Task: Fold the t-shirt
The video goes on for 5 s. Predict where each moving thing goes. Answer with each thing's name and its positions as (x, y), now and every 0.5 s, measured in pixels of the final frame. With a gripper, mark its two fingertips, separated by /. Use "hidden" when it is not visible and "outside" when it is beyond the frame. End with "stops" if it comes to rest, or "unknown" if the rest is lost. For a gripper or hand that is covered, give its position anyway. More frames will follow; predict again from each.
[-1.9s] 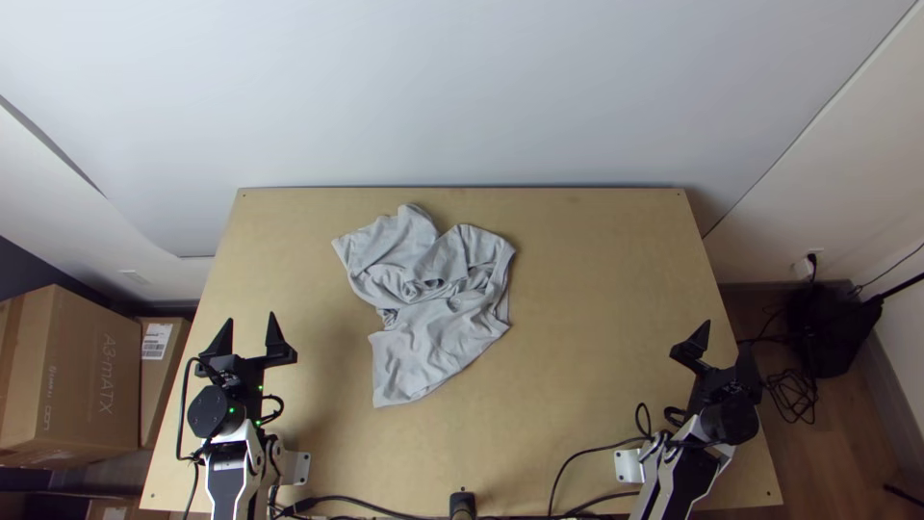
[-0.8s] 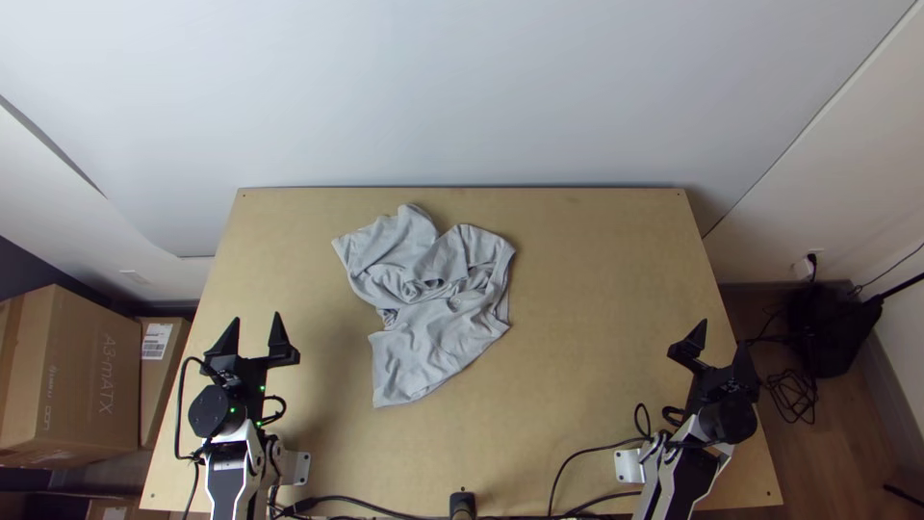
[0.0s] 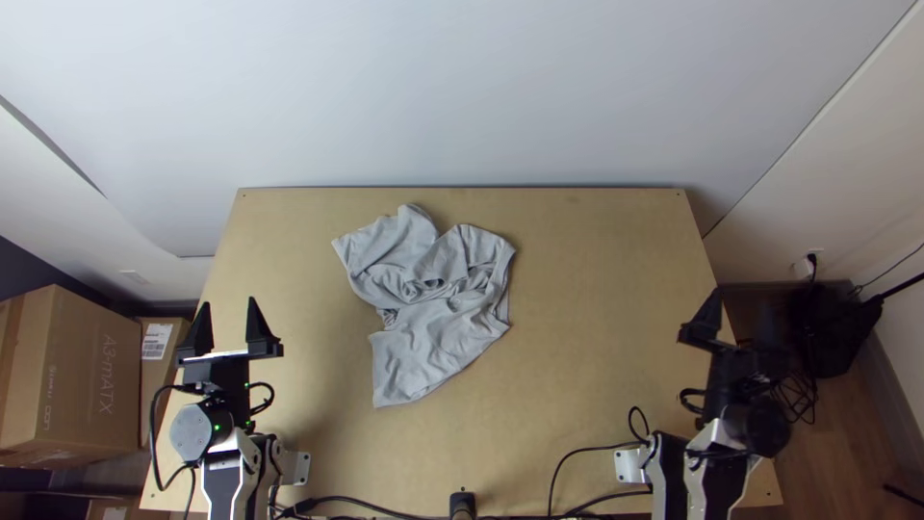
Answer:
robot's left gripper: (210, 298)/(261, 296) (199, 226)/(252, 225) (228, 215)/(270, 200) (250, 232)/(284, 210) (247, 239)/(279, 216) (243, 242)/(274, 218) (242, 242)/(273, 219) (239, 239)/(272, 218) (273, 233)/(307, 220) (305, 222)/(338, 215) (321, 238)/(353, 232)
robot's right gripper: (719, 281)/(771, 298) (764, 184)/(811, 207) (685, 167)/(722, 197) (555, 249)/(584, 276) (476, 330)/(510, 353) (461, 370)/(498, 388) (442, 364)/(478, 381) (439, 358)/(476, 373) (440, 353)/(477, 365) (452, 350)/(490, 359) (457, 353)/(495, 359)

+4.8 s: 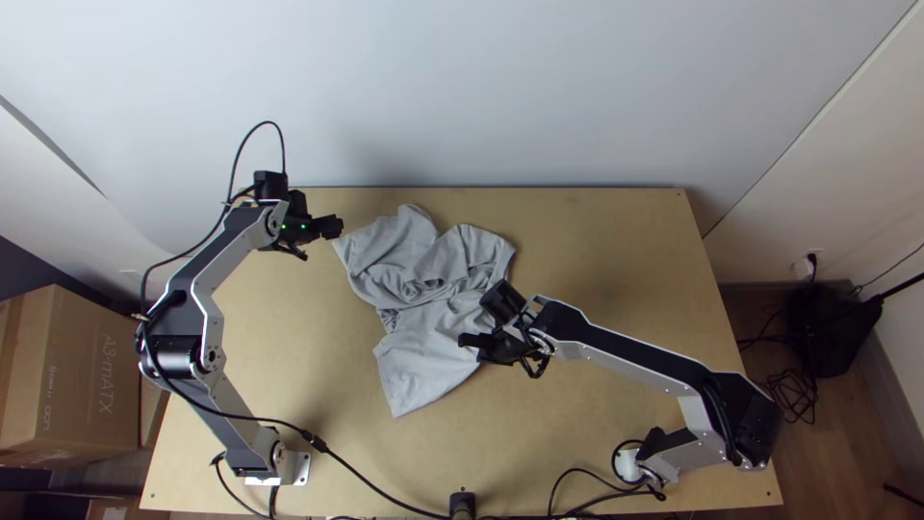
light grey t-shirt: (430, 302) (431, 303) (432, 304) (433, 305) (440, 296) (442, 285) (440, 279) (443, 282) stops
robot's left gripper: (317, 234)/(349, 228) (330, 237)/(361, 233) (340, 237)/(372, 235) (335, 236)/(368, 234) (324, 241)/(358, 239) (274, 213)/(312, 202) (227, 225)/(267, 208) (261, 182)/(299, 168) (284, 162)/(320, 149) (288, 238)/(327, 261) (333, 324)/(354, 362)
robot's right gripper: (457, 353)/(495, 360) (460, 355)/(497, 361) (465, 354)/(502, 361) (467, 353)/(503, 359) (510, 304)/(543, 318) (556, 274)/(590, 283) (600, 250)/(636, 256) (595, 270)/(631, 274) (586, 274)/(621, 277) stops

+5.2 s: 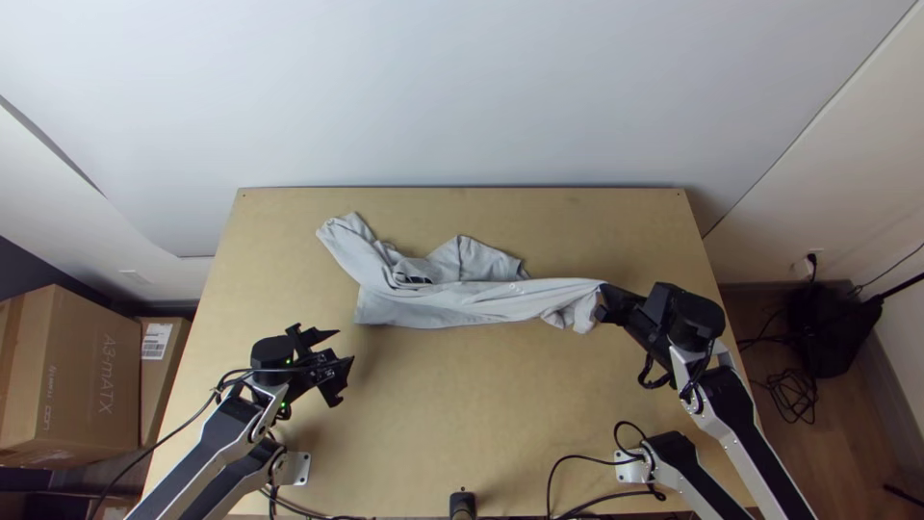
light grey t-shirt: (448, 282) (448, 282) (448, 282) (448, 282) (451, 279) (454, 249) (451, 187) (492, 259) (529, 345) (504, 354) (479, 362)
robot's left gripper: (339, 327)/(358, 364) (350, 323)/(366, 359) (356, 301)/(372, 336) (354, 301)/(371, 334) (320, 281)/(354, 300) (266, 225)/(266, 225) (203, 117)/(203, 117) (65, 74)/(65, 74) outside (207, 260)/(207, 260) (270, 270)/(306, 268)
robot's right gripper: (585, 279)/(619, 283) (585, 279)/(618, 284) (586, 279)/(619, 284) (587, 278)/(620, 284) (585, 279)/(618, 289) (614, 219)/(650, 237) (654, 92)/(696, 107) (776, 33)/(827, 44) outside (652, 226)/(690, 227) (572, 252)/(603, 257)

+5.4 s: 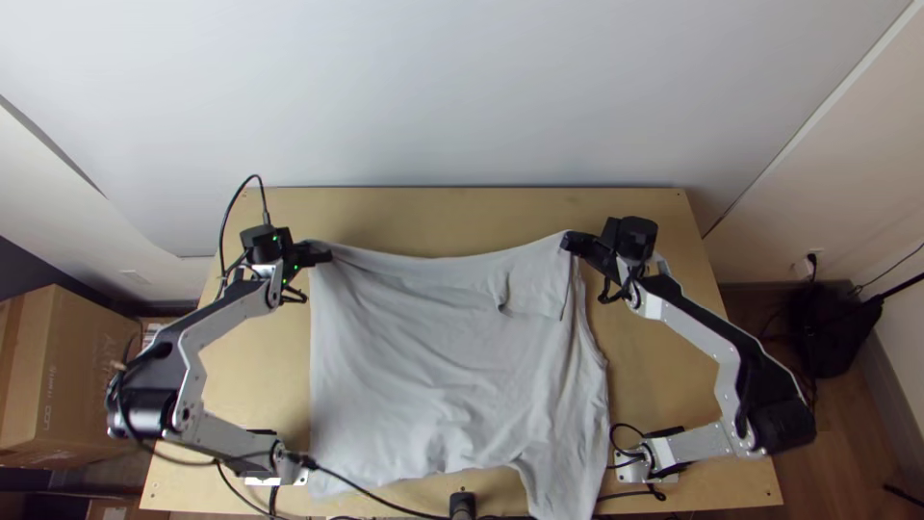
light grey t-shirt: (459, 368) (461, 332) (463, 295) (463, 287) stops
robot's left gripper: (290, 243)/(327, 241) (303, 205)/(337, 202) (312, 164)/(346, 161) (304, 162)/(339, 155) (257, 168)/(301, 159) (236, 194)/(283, 186) (238, 200)/(285, 191) (239, 202)/(286, 195) (270, 268)/(313, 282) (296, 355)/(321, 386) (318, 365)/(337, 398)
robot's right gripper: (555, 226)/(585, 234) (547, 190)/(576, 199) (558, 154)/(588, 163) (597, 144)/(629, 157) (648, 208)/(676, 232) (624, 289)/(652, 315) (592, 337)/(623, 357) (575, 359)/(608, 375) (565, 355)/(598, 368) stops

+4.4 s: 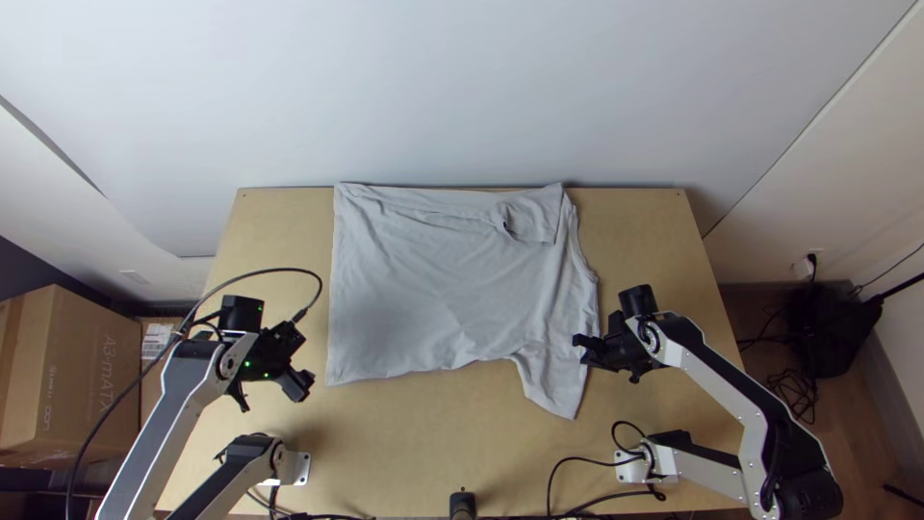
light grey t-shirt: (463, 287) (464, 287) (465, 285) (463, 276) (457, 245) (444, 188) (435, 148) (460, 292) (446, 378) (449, 380) (455, 361)
robot's left gripper: (291, 350)/(318, 381) (315, 364)/(335, 396) (330, 365)/(349, 394) (302, 352)/(328, 373) (275, 269)/(315, 277) (199, 155)/(253, 152) (61, 76)/(136, 63) outside (149, 248)/(213, 244) (276, 282)/(316, 281) (300, 247)/(335, 245)
robot's right gripper: (565, 353)/(598, 366) (567, 353)/(601, 365) (568, 350)/(602, 362) (586, 342)/(620, 356) (598, 256)/(636, 266) (610, 133)/(653, 139) (692, 17)/(747, 27) outside (690, 193)/(733, 190) (576, 252)/(608, 257) (567, 222)/(596, 232)

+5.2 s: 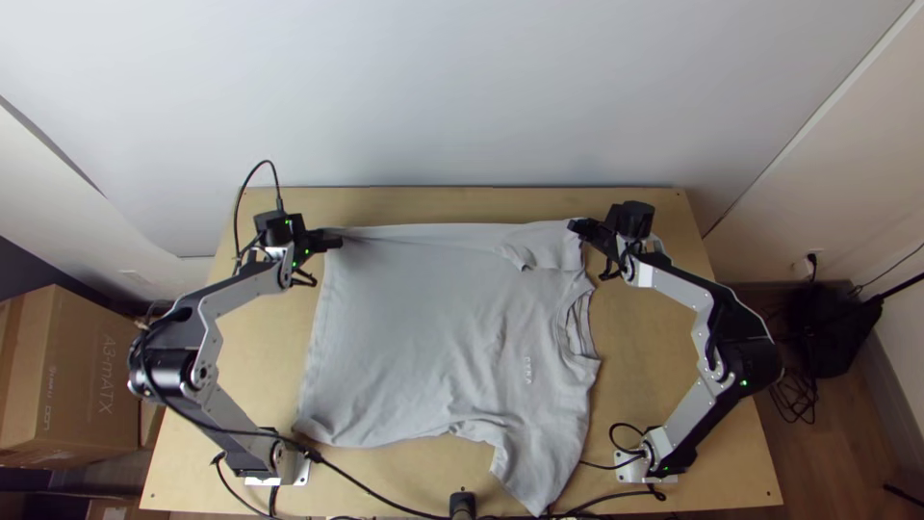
light grey t-shirt: (455, 347) (453, 311) (453, 317) (453, 322) stops
robot's left gripper: (306, 230)/(340, 228) (314, 202)/(346, 196) (318, 216)/(349, 210) (315, 230)/(346, 223) (313, 252)/(345, 246) (312, 267)/(344, 260) (285, 256)/(318, 247) (266, 252)/(302, 245) (264, 255)/(300, 248) (265, 261)/(302, 255) (276, 335)/(304, 358)
robot's right gripper: (568, 213)/(596, 223) (567, 188)/(594, 199) (568, 205)/(596, 218) (565, 235)/(594, 248) (562, 264)/(593, 275) (554, 288)/(586, 298) (577, 306)/(611, 319) (564, 385)/(602, 401) (547, 424)/(588, 428) (535, 434)/(576, 434) (529, 426)/(569, 425)

